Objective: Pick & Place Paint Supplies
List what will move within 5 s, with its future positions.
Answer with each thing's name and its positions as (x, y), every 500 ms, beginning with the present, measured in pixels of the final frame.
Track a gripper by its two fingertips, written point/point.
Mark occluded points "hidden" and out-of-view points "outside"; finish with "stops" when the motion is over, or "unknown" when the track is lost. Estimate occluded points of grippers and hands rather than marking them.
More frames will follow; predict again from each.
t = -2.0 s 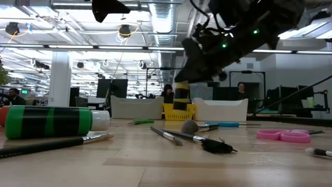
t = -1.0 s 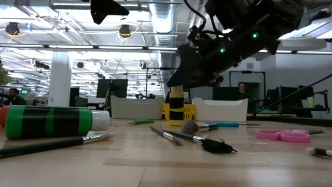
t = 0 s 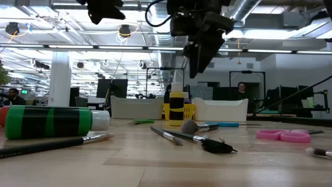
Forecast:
yellow paint bottle with black tape: (176, 103) (176, 103) (176, 103) (178, 103) (178, 103) (178, 103) (178, 103) (178, 103) (180, 103) (185, 96) (181, 70)
robot's right gripper: (199, 73)/(191, 79) (187, 73)/(181, 76) (178, 73)/(174, 77) (180, 85)/(176, 88) (175, 85)/(173, 87) (175, 85)/(173, 87) (176, 89)/(174, 91) (175, 89)/(173, 91) (178, 94)/(177, 94) (181, 86)/(180, 87) (176, 59)/(178, 61)

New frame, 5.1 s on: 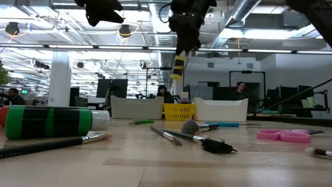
yellow paint bottle with black tape: (179, 64) (182, 59) (179, 76) (182, 87) (183, 91) (184, 94) (185, 98) stops
robot's left gripper: (123, 22)/(122, 11) (126, 25)/(127, 16) (129, 24)/(131, 15) stops
robot's right gripper: (177, 56)/(180, 58) (182, 51)/(184, 53) (179, 68)/(182, 70) (182, 77)/(185, 79) (181, 85)/(184, 86) (180, 86)/(183, 87) (183, 93)/(185, 94) (183, 100)/(186, 100) (181, 100)/(186, 101) (179, 81)/(185, 83) (205, 87)/(206, 87)

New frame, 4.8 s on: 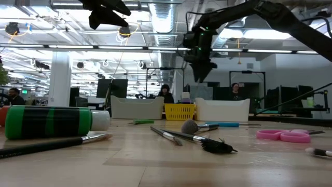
robot's left gripper: (128, 25)/(130, 15) (128, 25)/(130, 15) (128, 25)/(131, 15) (128, 25)/(131, 15) (128, 25)/(131, 15) (128, 25)/(131, 15) (126, 22)/(129, 11) (129, 17)/(131, 5) (154, 28)/(158, 19) (160, 82)/(165, 81) (145, 105)/(149, 106)
robot's right gripper: (196, 83)/(201, 83) (205, 97)/(205, 97) (200, 105)/(200, 105) (196, 105)/(196, 105) (195, 104)/(195, 104) (202, 95)/(202, 95) (206, 48)/(206, 48) outside outside stops

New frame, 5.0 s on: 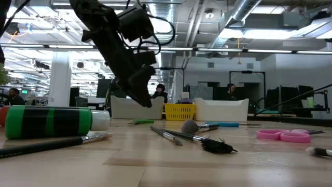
robot's left gripper: (145, 105)/(149, 106) (130, 102)/(138, 98) (131, 104)/(135, 103) (160, 84)/(163, 82) (143, 97)/(147, 96) (135, 109)/(139, 109) (137, 118)/(137, 118) (133, 115)/(135, 114) (128, 115)/(132, 114) (126, 121)/(131, 120) (124, 123)/(126, 123)

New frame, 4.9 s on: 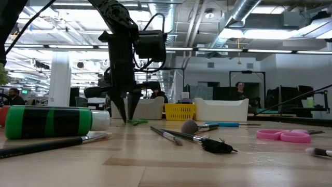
green-handled scissors: (136, 122) (134, 121) (139, 100) (144, 78) (145, 76) (144, 87) (144, 98) (144, 104) (144, 105) (145, 101) hidden
robot's left gripper: (124, 123)/(127, 122) (125, 122)/(125, 122) (142, 92)/(142, 92) (150, 65)/(150, 65) (141, 72)/(141, 72) (151, 80)/(151, 80) (147, 98)/(147, 98) (143, 105)/(143, 105) (141, 105)/(142, 105) (142, 96)/(143, 96) (142, 96)/(143, 96)

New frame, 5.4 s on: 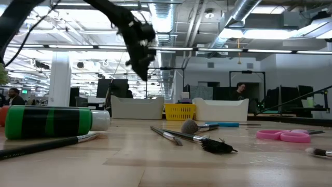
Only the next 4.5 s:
robot's left gripper: (145, 80)/(147, 80) (148, 39)/(149, 38) (128, 49)/(130, 46) (101, 81)/(100, 77) (58, 99)/(51, 98) (55, 113)/(49, 114) (52, 120)/(48, 123) (53, 121)/(50, 124) stops

